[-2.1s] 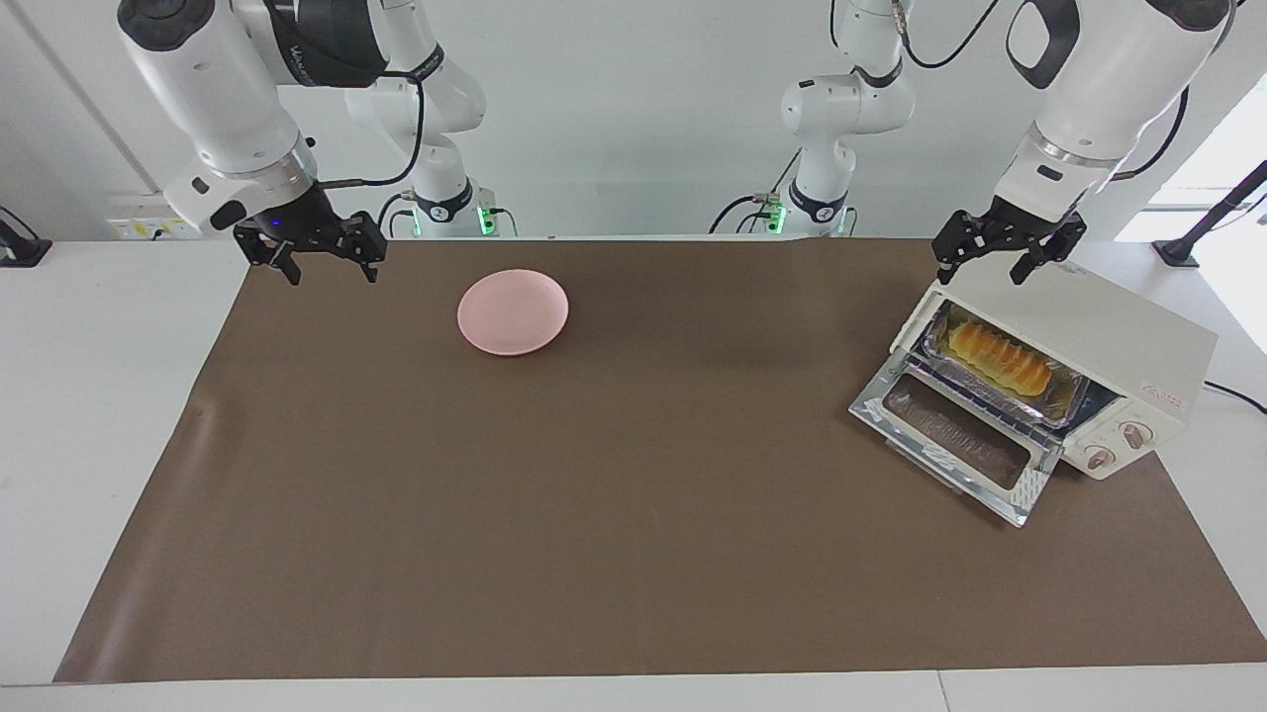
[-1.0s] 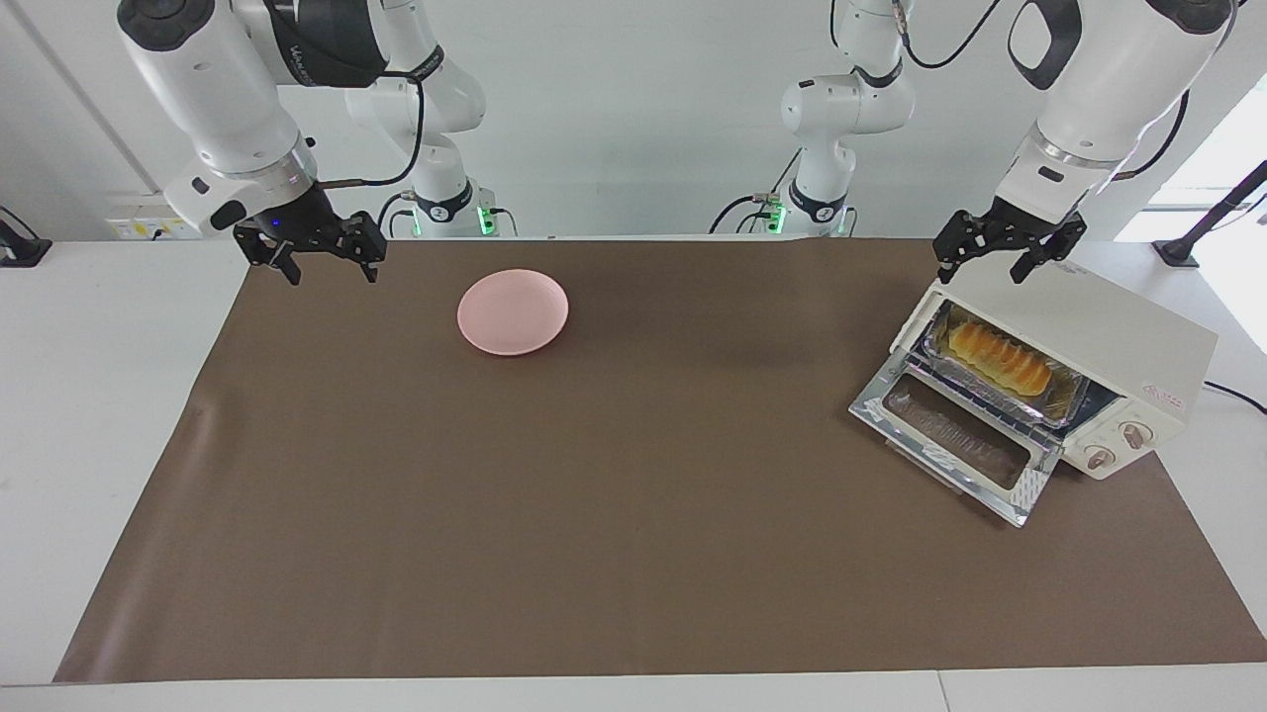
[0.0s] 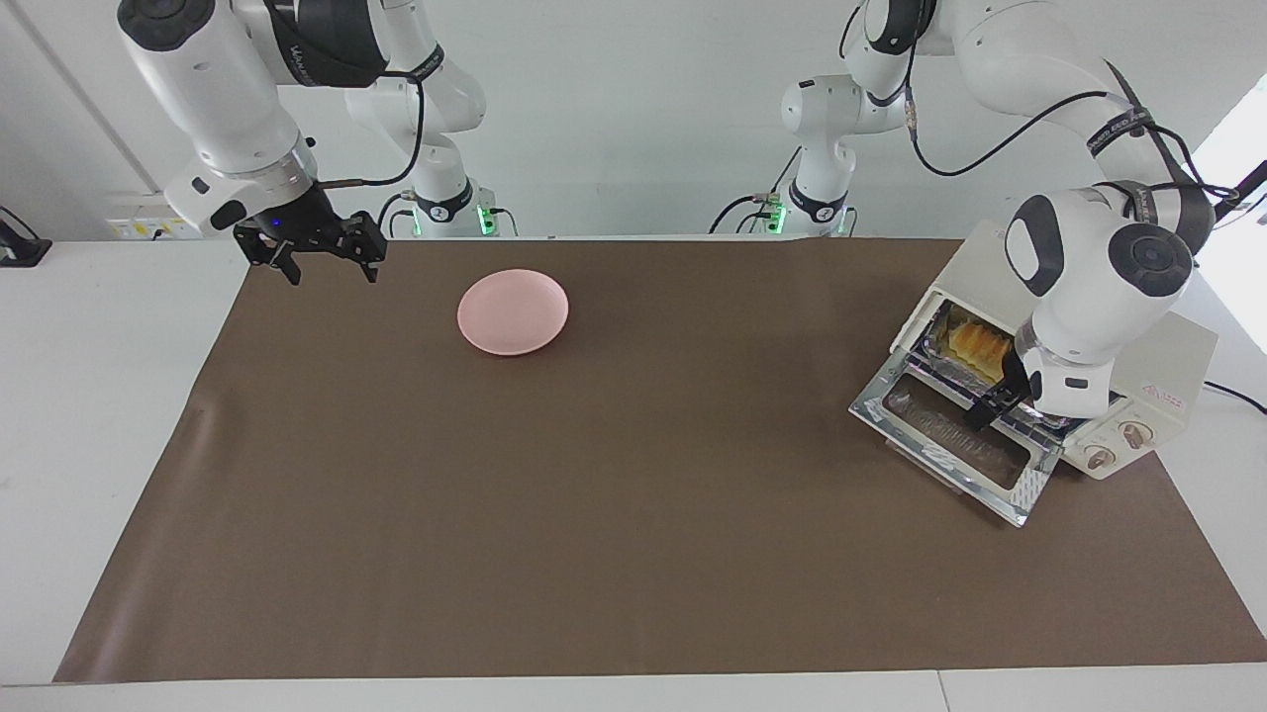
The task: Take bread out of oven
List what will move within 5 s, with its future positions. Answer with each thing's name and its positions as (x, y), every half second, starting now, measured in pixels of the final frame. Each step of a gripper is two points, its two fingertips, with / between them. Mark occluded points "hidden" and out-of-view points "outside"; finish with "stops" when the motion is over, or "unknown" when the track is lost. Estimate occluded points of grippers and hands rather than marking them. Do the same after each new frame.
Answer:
golden ridged bread loaf: (998, 358) (998, 358) (998, 358) (995, 363) (966, 386) (827, 411) (689, 403) (643, 398) (637, 413) stops
aluminium foil tray: (1000, 364) (1000, 364) (1000, 364) (997, 369) (967, 387) (824, 405) (687, 401) (639, 396) (628, 407) stops
robot's left gripper: (976, 424)/(1021, 392) (967, 428)/(1005, 389) (958, 423)/(993, 386) (956, 410)/(973, 393) (945, 412)/(946, 412) (789, 410)/(790, 409) (648, 396)/(650, 396) (597, 384)/(598, 385) (580, 391)/(616, 396) (684, 388)/(744, 383) (914, 341)/(968, 323)
robot's right gripper: (298, 278)/(369, 276) (298, 278)/(369, 276) (298, 278)/(369, 276) (298, 278)/(369, 276) (298, 278)/(369, 276) (298, 278)/(369, 276) (298, 278)/(369, 276) (298, 278)/(369, 276) (300, 277)/(371, 275) (393, 319)/(460, 311) (533, 373)/(592, 372)

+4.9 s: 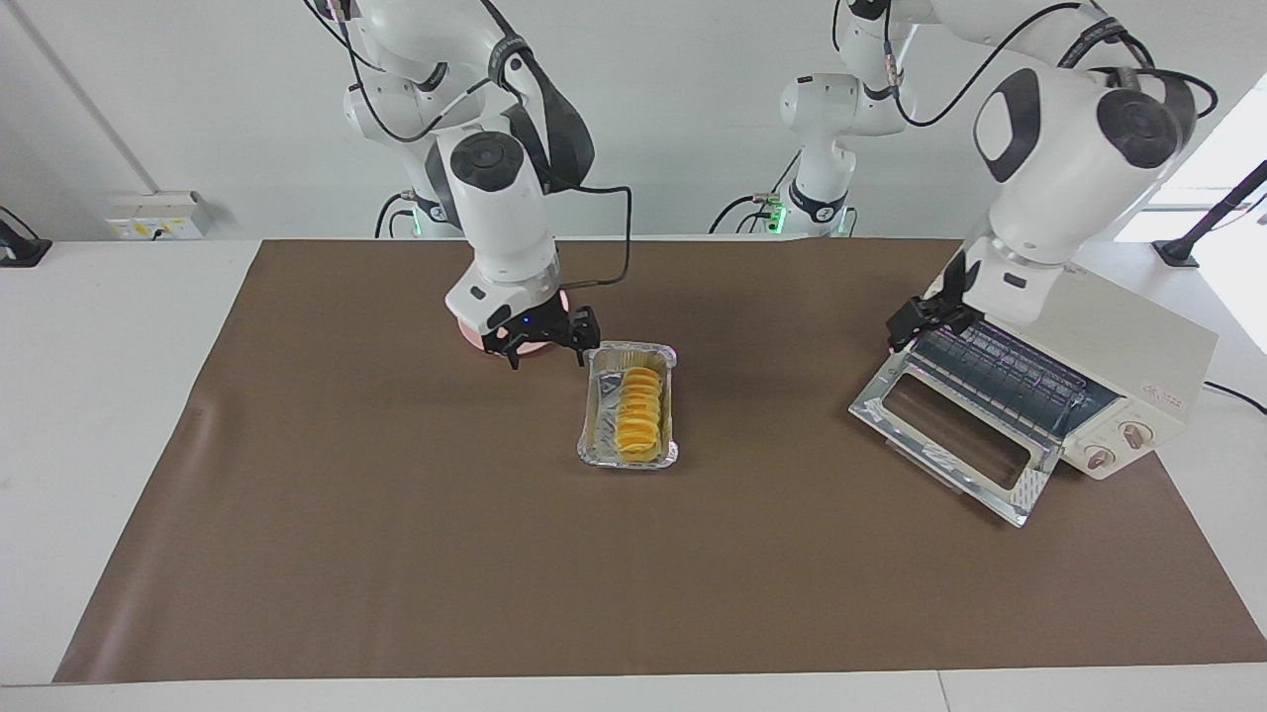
golden ridged bread loaf: (637, 413) (637, 413) (637, 413) (632, 417) (588, 420) (530, 424) (511, 425) (511, 425) (511, 425) (511, 425) (505, 409)
aluminium foil tray: (628, 407) (628, 407) (628, 407) (624, 411) (578, 415) (517, 420) (497, 421) stops
robot's left gripper: (875, 353)/(932, 338) (941, 279)/(996, 266) (934, 267)/(991, 257) (946, 260)/(1007, 253) stops
robot's right gripper: (517, 364)/(578, 362) (555, 388)/(608, 393) (570, 389)/(604, 394) (589, 395)/(590, 395) (505, 410)/(506, 410) (460, 412)/(461, 412) (443, 407)/(475, 403) (477, 412)/(531, 407) (475, 427)/(526, 425) (487, 427)/(528, 425) (500, 424)/(509, 423)

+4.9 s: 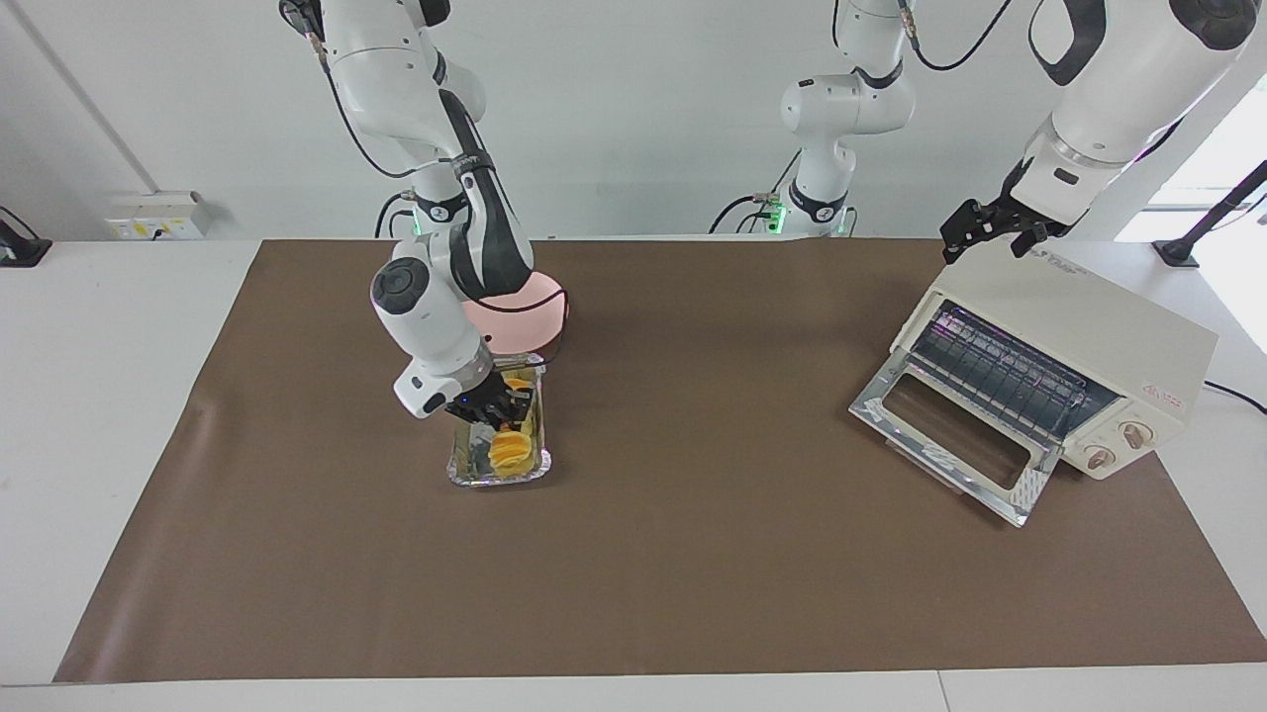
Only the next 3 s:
golden ridged bread loaf: (511, 425) (486, 353) (495, 300) (503, 293) (509, 306) stops
robot's right gripper: (501, 428)/(513, 428) (480, 365)/(485, 365) (489, 297)/(494, 296) (499, 294)/(503, 294) (506, 313)/(511, 313) (494, 319)/(530, 317) (418, 299)/(479, 294)

